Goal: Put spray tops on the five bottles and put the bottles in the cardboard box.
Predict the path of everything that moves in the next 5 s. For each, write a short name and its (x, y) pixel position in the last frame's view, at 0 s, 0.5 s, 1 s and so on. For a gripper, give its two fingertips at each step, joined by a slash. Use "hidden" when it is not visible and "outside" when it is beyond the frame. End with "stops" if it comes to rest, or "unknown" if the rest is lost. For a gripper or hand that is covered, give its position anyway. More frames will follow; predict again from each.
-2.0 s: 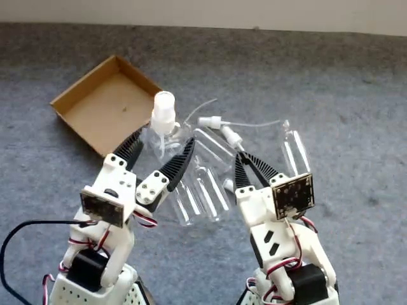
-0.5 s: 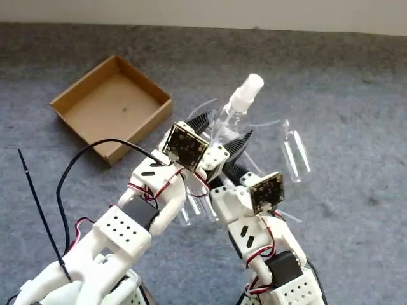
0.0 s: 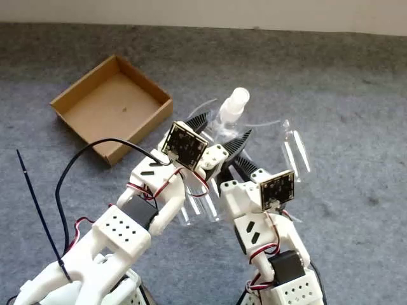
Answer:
clear bottle with white spray top: (225, 127) (219, 127) (155, 81) (130, 56) (114, 52) (113, 56) (113, 61) (113, 62) (114, 66) stops
left gripper: (210, 111)/(252, 129) (203, 110)/(245, 126) (137, 71)/(179, 79) (116, 55)/(153, 57) (102, 56)/(131, 57) (101, 58)/(129, 58) (101, 61)/(129, 62) (101, 62)/(129, 62) (100, 66)/(131, 67) (96, 68)/(129, 68) (89, 73)/(127, 74)

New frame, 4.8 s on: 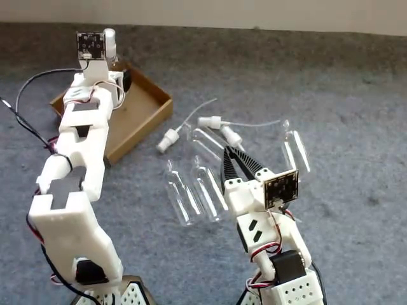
clear plastic bottle: (182, 194) (182, 194) (182, 194) (181, 195) (178, 195) (175, 195) (168, 194) (162, 193) (151, 192) (135, 192) (137, 193)
left gripper: (93, 68)/(128, 69) (84, 82)/(125, 83) (96, 121)/(141, 125) (126, 157)/(167, 159) (141, 176)/(180, 175) (153, 192)/(189, 187) (148, 191)/(184, 190) (144, 191)/(179, 192) (136, 188)/(169, 194) (123, 182)/(153, 194) (125, 183)/(152, 201)
right gripper: (225, 146)/(230, 146) (225, 146)/(230, 146) (225, 147)/(230, 147) (228, 148)/(232, 148) (231, 147)/(235, 147) stops

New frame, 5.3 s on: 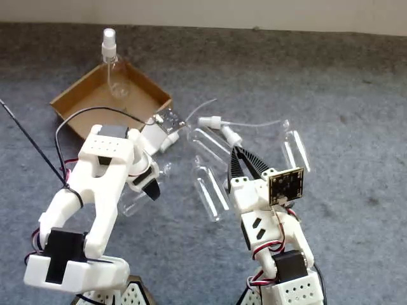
clear plastic bottle: (143, 191) (143, 194) (145, 193) (151, 185) (160, 172) (169, 159) (164, 169) (163, 166) (163, 168) (163, 168) (170, 165)
white spray top with tube: (238, 144) (238, 144) (238, 144) (238, 144) (238, 144) (238, 144) (238, 144) (238, 144) (238, 144) (244, 140) (254, 98)
left gripper: (129, 182)/(155, 201) (132, 186)/(156, 207) (134, 185)/(158, 206) (139, 178)/(165, 197) (145, 167)/(176, 184) (151, 156)/(187, 170) (148, 159)/(187, 170) (151, 156)/(188, 166) (151, 159)/(188, 169) (151, 158)/(188, 168) (155, 153)/(194, 162)
right gripper: (233, 147)/(238, 146) (233, 147)/(238, 146) (233, 147)/(238, 146) (237, 152)/(243, 151) (244, 161)/(251, 159) (251, 170)/(259, 167) (239, 142)/(256, 133) (231, 144)/(250, 133) (227, 142)/(242, 133) (233, 138)/(245, 130) (246, 90)/(259, 84)

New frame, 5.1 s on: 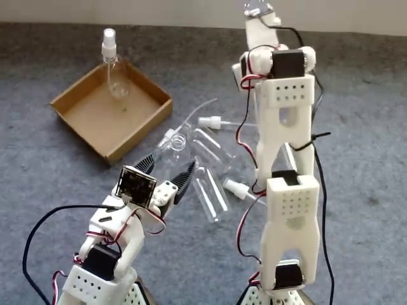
clear plastic bottle: (172, 164) (178, 165) (201, 177) (213, 186) (219, 191) (224, 196) (227, 199) (226, 199) (225, 198) (223, 196) (219, 193)
white spray top with tube: (256, 88) (244, 65) (241, 70) (251, 92) (250, 100) (250, 108) (248, 115) (242, 121) (237, 127) (234, 131) (234, 134)
left gripper: (156, 152)/(195, 161) (161, 155)/(201, 155) (185, 162)/(229, 174) (200, 168)/(243, 187) (205, 172)/(249, 193) (211, 177)/(254, 200) (214, 179)/(257, 204) (214, 180)/(256, 206) (214, 180)/(255, 207) (212, 179)/(252, 205) (210, 175)/(248, 202)
right gripper: (249, 79)/(262, 73) (233, 48)/(255, 44) (226, 53)/(255, 47) (236, 76)/(266, 69) (237, 84)/(266, 77) (238, 92)/(266, 85) (236, 100)/(264, 93) (230, 107)/(258, 100) (223, 115)/(252, 107) (220, 120)/(249, 112) (220, 124)/(248, 115)

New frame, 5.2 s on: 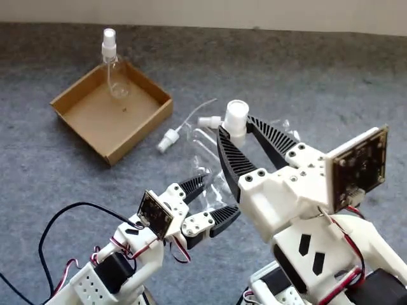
clear plastic bottle: (218, 192) (217, 191) (217, 190) (216, 189) (210, 186) (205, 183) (197, 175) (190, 166) (190, 166) (183, 153) (170, 128)
white spray top with tube: (233, 135) (234, 143) (234, 152) (234, 160) (226, 159) (218, 157) (203, 146) (188, 135) (188, 135) (181, 119) (170, 88)
left gripper: (209, 174)/(246, 201) (207, 173)/(245, 200) (206, 172)/(245, 199) (205, 170)/(244, 198) (201, 167)/(238, 194) (198, 163)/(233, 191) (185, 152)/(225, 171) (173, 142)/(218, 152) (173, 142)/(218, 152) (166, 130)/(213, 138) (153, 107)/(202, 111)
right gripper: (220, 126)/(247, 116) (223, 128)/(252, 118) (227, 131)/(256, 119) (230, 133)/(261, 121) (219, 144)/(249, 131) (208, 154)/(237, 140) (224, 151)/(241, 143) (239, 148)/(245, 146) (236, 152)/(241, 150) (231, 156)/(236, 154) (226, 159)/(231, 157)

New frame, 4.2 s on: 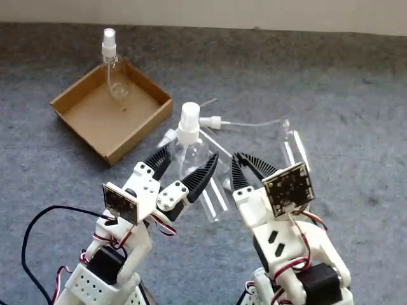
clear plastic bottle: (190, 166) (177, 142) (177, 117) (202, 122) (209, 132) (212, 134) (213, 135) (196, 121) (176, 127) (149, 124) (100, 119)
white spray top with tube: (188, 135) (176, 104) (172, 76) (198, 81) (207, 92) (195, 107) (192, 109) (175, 97) (160, 97) (138, 94) (85, 90)
left gripper: (173, 142)/(218, 152) (160, 119)/(208, 125) (160, 99)/(208, 99) (185, 107)/(233, 107) (192, 116)/(239, 118) (191, 115)/(242, 117) (191, 115)/(242, 116) (171, 107)/(220, 105) (154, 115)/(197, 111) (128, 109)/(171, 107) (79, 104)/(121, 97)
right gripper: (234, 154)/(239, 152) (229, 157)/(234, 155) (213, 161)/(218, 160) (205, 163)/(209, 161) (205, 163)/(210, 161) (220, 151)/(225, 149) (223, 149)/(228, 147) (223, 142)/(228, 141) stops

